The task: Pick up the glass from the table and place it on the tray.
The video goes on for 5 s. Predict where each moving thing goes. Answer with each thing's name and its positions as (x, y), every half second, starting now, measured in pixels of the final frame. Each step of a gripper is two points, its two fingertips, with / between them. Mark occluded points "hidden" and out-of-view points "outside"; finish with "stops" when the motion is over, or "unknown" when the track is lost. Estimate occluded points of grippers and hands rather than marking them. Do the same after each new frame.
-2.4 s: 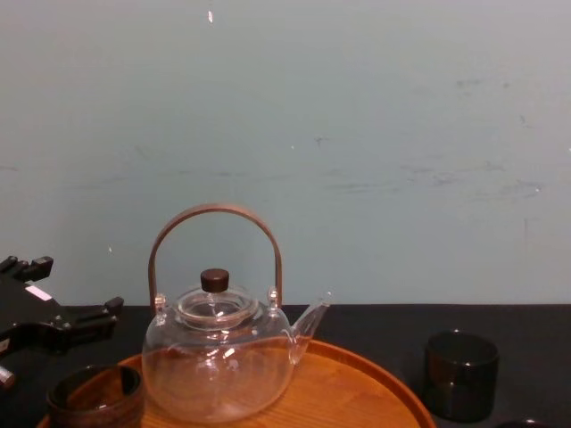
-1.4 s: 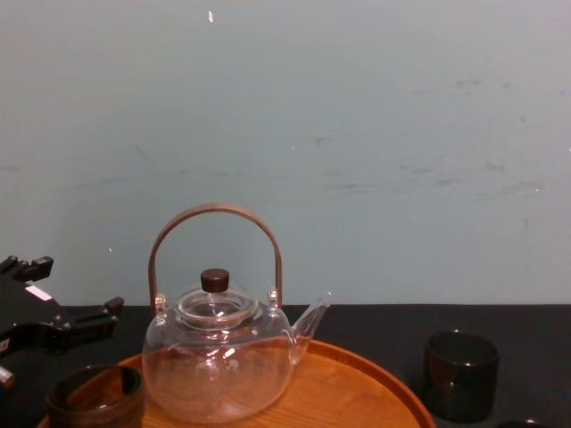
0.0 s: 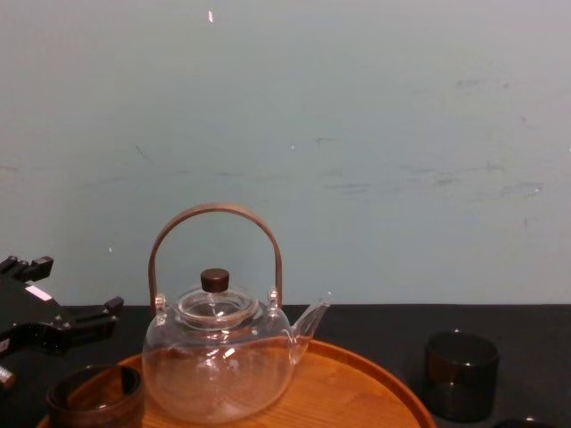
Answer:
dark smoked glass cup: (525, 425) (525, 425) (525, 424) (525, 423) (525, 423) (524, 421) (520, 410) (510, 399) (466, 393) (412, 394) (368, 398)
right gripper: outside outside outside outside outside outside outside (494, 411)/(531, 366) (449, 406)/(484, 358) (395, 410)/(430, 358) (349, 417)/(386, 361)

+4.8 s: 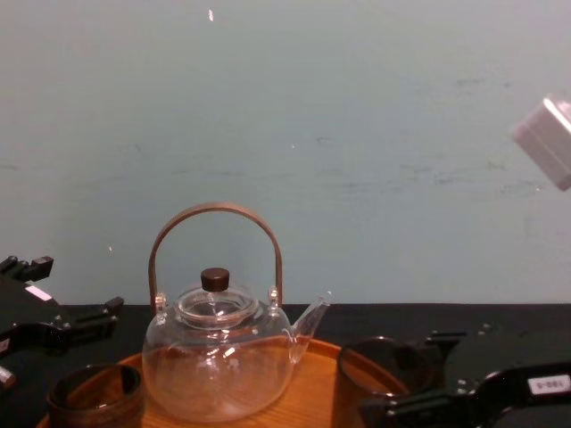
dark smoked glass cup: (382, 394) (348, 403) (341, 416) (334, 422) (330, 424) stops
right gripper: (364, 412)/(400, 358) (327, 424)/(365, 367) (319, 426)/(355, 396) (314, 426)/(351, 415) (312, 426)/(348, 422) (310, 426)/(346, 426) (311, 426)/(351, 426) (317, 426)/(358, 426) (347, 426)/(380, 420) (413, 426)/(440, 407) (484, 424)/(508, 388)

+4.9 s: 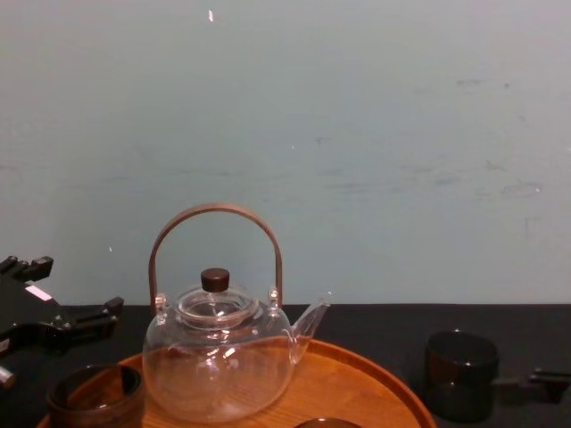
right gripper: (477, 426)/(497, 391) (510, 407)/(550, 372) (524, 390)/(569, 358) (512, 378)/(562, 352) (493, 374)/(546, 350) (475, 373)/(529, 349) (457, 372)/(511, 347) (446, 372)/(498, 347) (440, 372)/(488, 348) (439, 372)/(484, 348) (438, 373)/(481, 349)

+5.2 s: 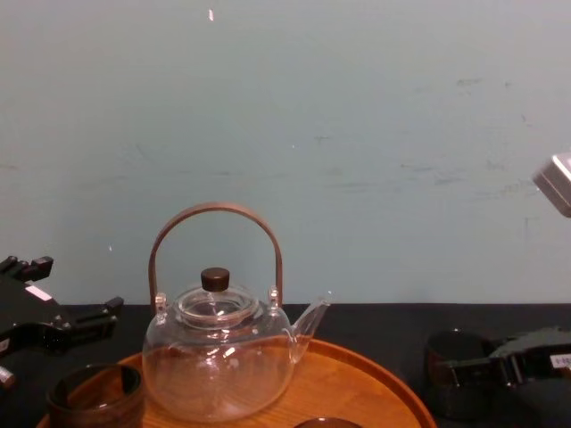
dark smoked glass cup: (460, 374) (466, 359) (462, 323) (425, 309) (384, 321) (358, 345) (354, 363) (357, 376) (360, 385) (361, 390) (361, 392)
right gripper: (437, 373)/(479, 350) (445, 357)/(490, 333) (447, 320)/(492, 296) (410, 310)/(455, 281) (369, 322)/(411, 291) (345, 347)/(385, 313) (340, 364)/(379, 330) (342, 378)/(381, 342) (345, 387)/(383, 351) stops

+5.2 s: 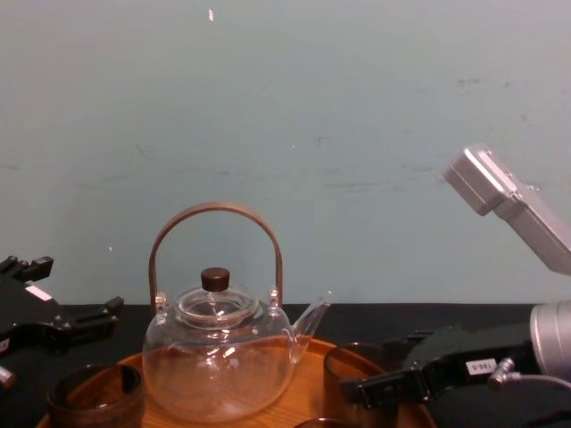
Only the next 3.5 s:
right gripper: (344, 391)/(386, 350) (378, 383)/(419, 343) (439, 370)/(480, 332) (468, 350)/(515, 318) (489, 327)/(545, 303) (501, 314)/(563, 294) stops

